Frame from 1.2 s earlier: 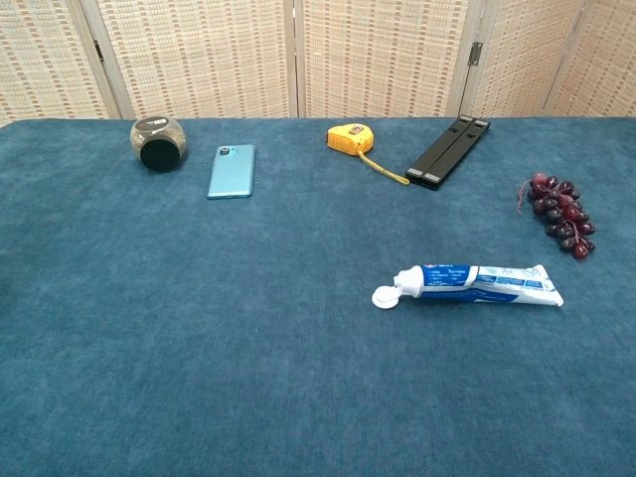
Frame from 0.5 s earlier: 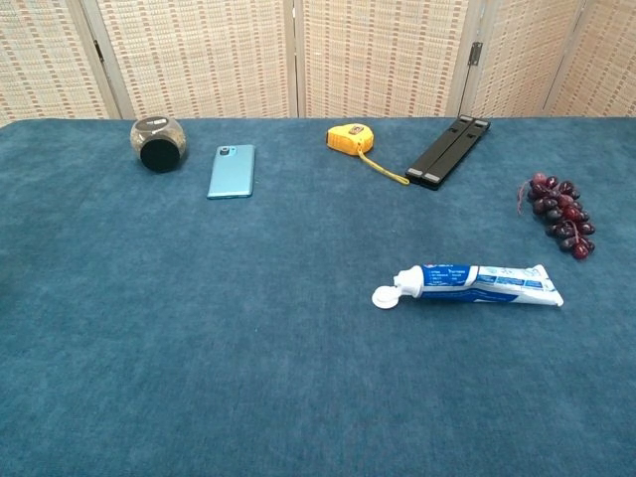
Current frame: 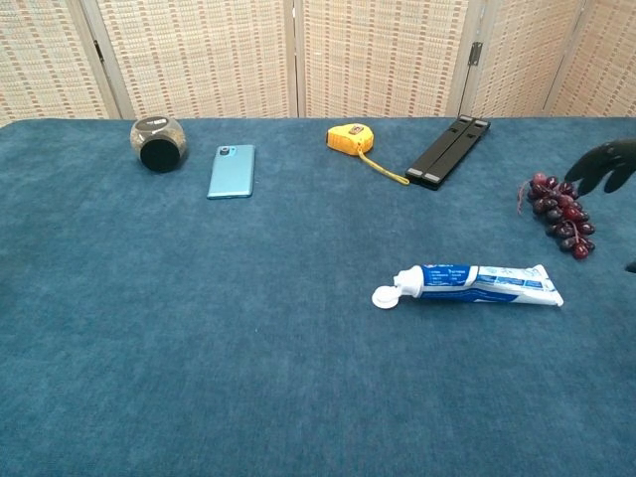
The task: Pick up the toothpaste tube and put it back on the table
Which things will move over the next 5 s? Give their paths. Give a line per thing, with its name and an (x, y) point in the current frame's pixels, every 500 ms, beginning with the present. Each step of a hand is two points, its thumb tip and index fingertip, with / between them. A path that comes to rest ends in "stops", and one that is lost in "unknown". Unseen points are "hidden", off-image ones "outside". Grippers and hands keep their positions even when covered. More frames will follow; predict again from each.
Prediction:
blue and white toothpaste tube: (471, 284) (471, 284) (471, 284) (468, 282) (455, 282) (394, 222) (303, 168) (268, 169) (266, 182) (266, 190) (242, 183)
left robot hand: outside outside outside outside outside outside (60, 164)/(85, 15) (133, 142)/(123, 21) (167, 141)/(157, 17) (180, 117)/(168, 14) (165, 58)/(183, 11)
right robot hand: (626, 268)/(566, 179) (513, 286)/(465, 223) (481, 302)/(444, 257) (463, 286)/(444, 262) (450, 284)/(433, 260) (400, 226)/(386, 194) (316, 174)/(306, 137) (277, 175)/(271, 138) (275, 188)/(267, 151) (275, 198)/(268, 161) (252, 189)/(246, 151)

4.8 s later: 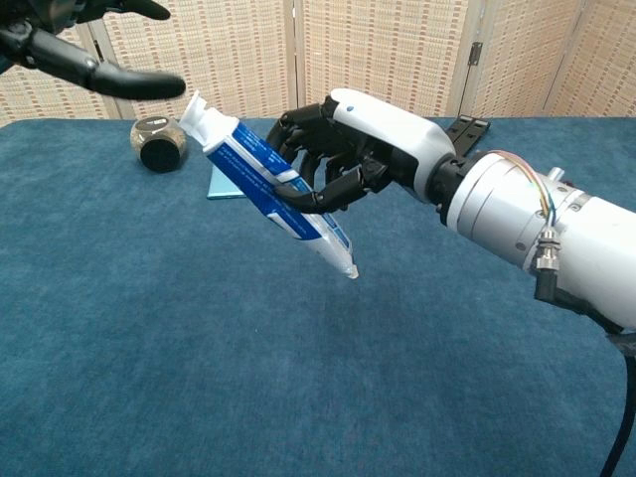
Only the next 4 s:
blue and white toothpaste tube: (266, 184) (204, 181) (174, 184) (173, 194) (178, 199) (271, 228) (369, 260) (393, 284) (396, 293)
left robot hand: (184, 86)/(169, 16) (137, 14)/(205, 3) (175, 4)/(247, 9) (197, 34)/(263, 38) (204, 50)/(267, 51) (152, 12)/(220, 21) (90, 22)/(160, 31) (34, 97)/(59, 29) outside
right robot hand: (276, 191)/(270, 152) (217, 187)/(211, 149) (185, 188)/(180, 150) (180, 194)/(176, 157) (181, 197)/(176, 161) (269, 226)/(256, 194) (377, 257)/(353, 234) (487, 195)/(441, 132) outside

